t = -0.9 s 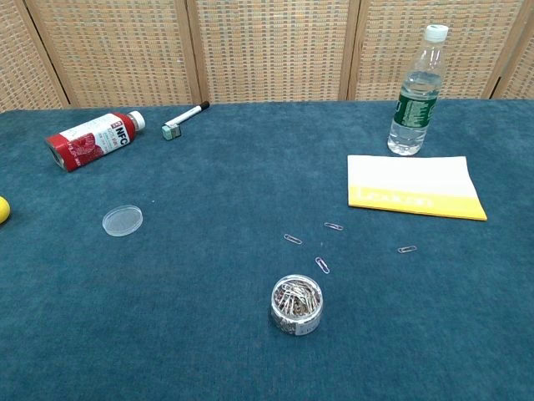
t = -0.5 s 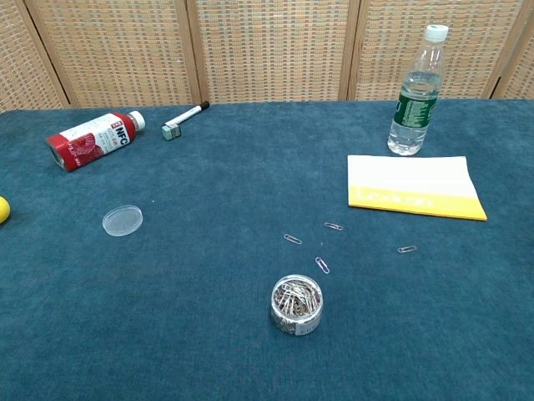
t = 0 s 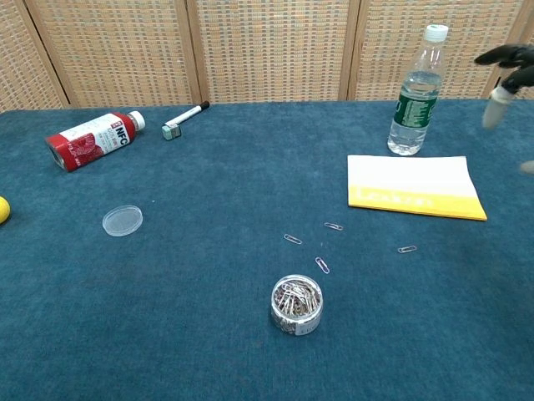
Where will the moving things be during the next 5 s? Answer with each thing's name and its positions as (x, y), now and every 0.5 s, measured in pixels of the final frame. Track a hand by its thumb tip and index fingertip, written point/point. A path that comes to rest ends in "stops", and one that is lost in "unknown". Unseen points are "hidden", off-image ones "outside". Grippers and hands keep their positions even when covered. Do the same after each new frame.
metal paper clip: (407, 249) (407, 249) (407, 249) (407, 249) (408, 249) (409, 248) (389, 238) (326, 243) (279, 272) (282, 285) (290, 294)
five-fingered robot hand: (522, 168)/(489, 125) (426, 214)/(408, 192) (415, 242)/(402, 227) (406, 252)/(397, 240) (404, 253)/(399, 245) (406, 253)/(404, 248) (385, 243)/(385, 238) (322, 250)/(322, 244) (275, 280)/(274, 275) (280, 293)/(277, 287) (293, 294)/(275, 280)

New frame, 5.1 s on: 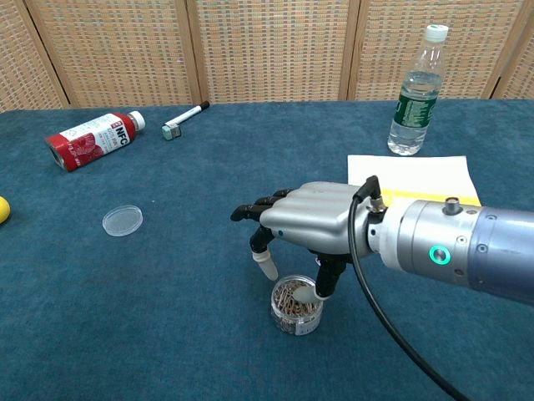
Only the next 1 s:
five-fingered robot hand: (295, 293)/(274, 277) (350, 222)/(314, 195) outside

